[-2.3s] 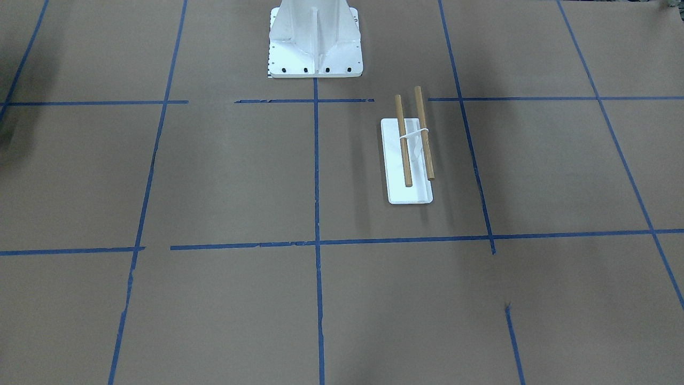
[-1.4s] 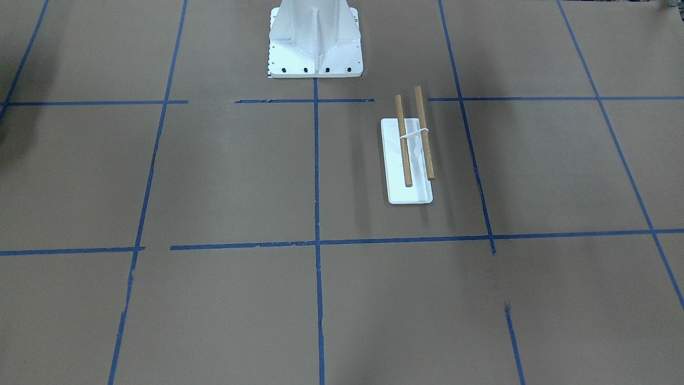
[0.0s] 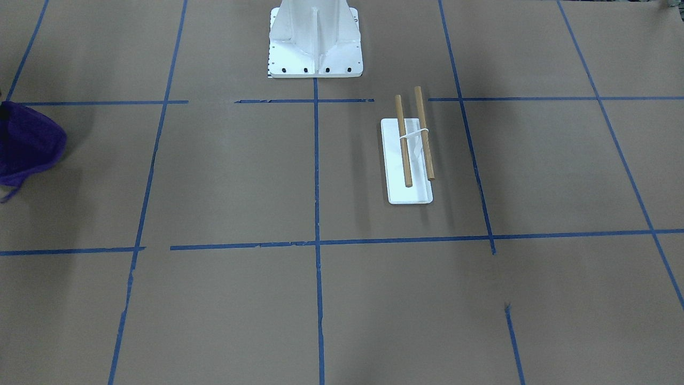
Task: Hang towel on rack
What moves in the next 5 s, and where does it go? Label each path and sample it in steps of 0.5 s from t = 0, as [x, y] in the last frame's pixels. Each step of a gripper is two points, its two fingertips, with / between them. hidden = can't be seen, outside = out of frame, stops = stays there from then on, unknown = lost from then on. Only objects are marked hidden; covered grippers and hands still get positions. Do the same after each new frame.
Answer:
purple towel: [24, 144] [139, 134] [255, 124] [309, 120] [338, 118] [341, 114] [345, 111] [345, 111] [354, 127] [362, 143] [379, 150]
robot's left gripper: outside outside/[656, 121] [574, 134]/[548, 120] [478, 126]/[451, 118] [410, 112]/[384, 115] [380, 103]/[353, 108] [369, 101]/[342, 105] [364, 103]/[344, 106] [353, 104]/[353, 104] [359, 103]/[358, 103] [407, 101]/[407, 101]
robot's right gripper: [20, 115]/[19, 115] [138, 97]/[137, 97] [262, 76]/[261, 76] [317, 68]/[317, 69] [344, 63]/[343, 63] [354, 57]/[353, 57] [354, 54]/[353, 55] [354, 52]/[353, 52] [353, 51]/[352, 51] [346, 43]/[324, 56] [296, 42]/[256, 64]

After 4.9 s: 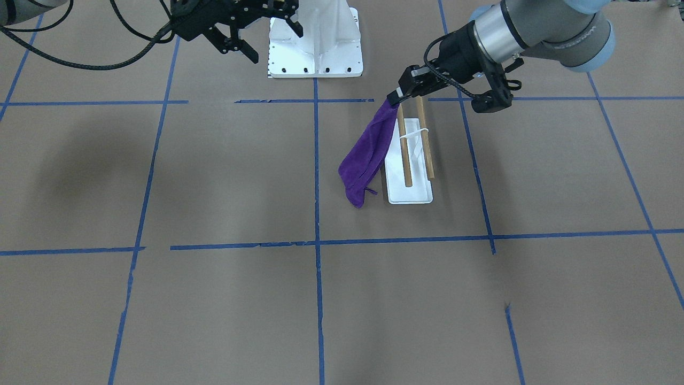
purple towel: [368, 154] [408, 141] [422, 138] [415, 143] [408, 149] stops
robot's left gripper: [390, 102]/[389, 102] [458, 106]/[458, 105] [512, 113]/[512, 113] [532, 123]/[516, 122] [582, 136]/[559, 129] [665, 156]/[629, 147] outside outside outside outside outside
robot's right gripper: [310, 37]/[272, 59] [262, 66]/[223, 82] [213, 99]/[174, 106] [161, 131]/[121, 133] [59, 147]/[12, 150] outside outside outside outside outside outside

